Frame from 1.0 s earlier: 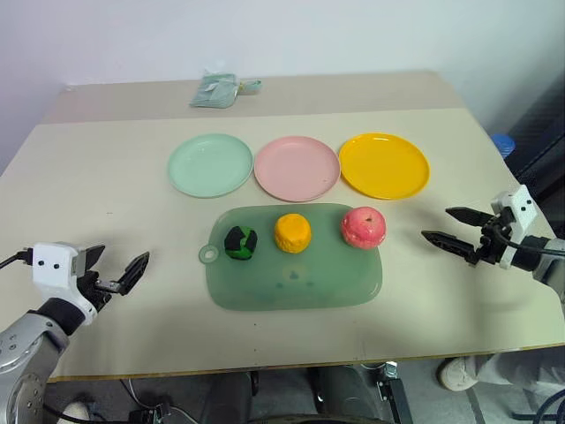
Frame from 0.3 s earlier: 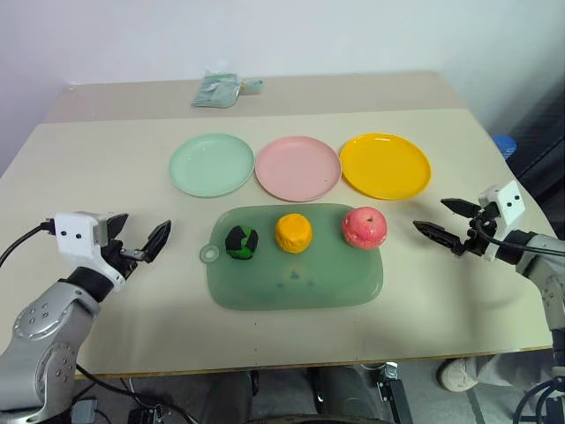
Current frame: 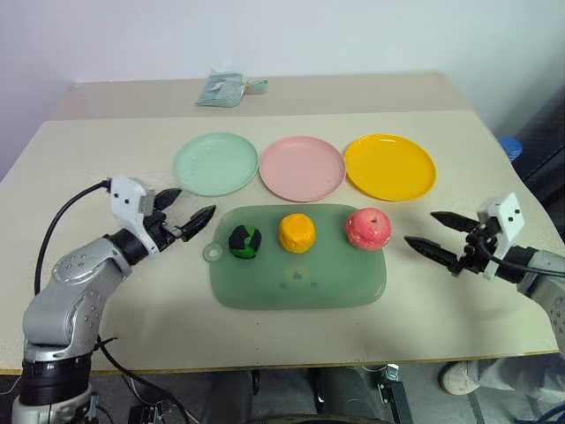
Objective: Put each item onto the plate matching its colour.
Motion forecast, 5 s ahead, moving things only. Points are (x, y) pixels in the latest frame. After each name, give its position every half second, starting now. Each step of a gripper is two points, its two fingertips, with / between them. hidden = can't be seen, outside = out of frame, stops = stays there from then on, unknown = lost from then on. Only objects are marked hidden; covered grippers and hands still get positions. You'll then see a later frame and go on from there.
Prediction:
green and black ball: (243, 242) (245, 240) (221, 191) (207, 168) stops
yellow clay lump: (296, 232) (296, 232) (296, 232) (296, 232) (296, 232) (296, 232) (296, 232) (323, 184) (370, 169) (390, 164) (390, 164)
pinkish red apple: (366, 228) (366, 228) (366, 228) (366, 228) (366, 228) (366, 228) (366, 228) (366, 228) (366, 228) (347, 209) (315, 176)
left gripper: (182, 189)/(215, 206) (238, 225)/(257, 256) (215, 180)/(235, 199) (203, 156)/(224, 162) (207, 198)/(234, 224) (238, 231)/(260, 265) (220, 236)/(243, 270) (233, 247)/(253, 284) (247, 253)/(268, 291) (242, 253)/(264, 290) (233, 249)/(257, 284)
right gripper: (430, 213)/(404, 237) (404, 225)/(383, 256) (402, 221)/(380, 252) (379, 199)/(357, 231) (352, 197)/(331, 231) (355, 196)/(334, 231) (313, 206)/(290, 237) (333, 165)/(308, 188) (376, 135)/(344, 153) (360, 139)/(332, 163) (327, 149)/(302, 168)

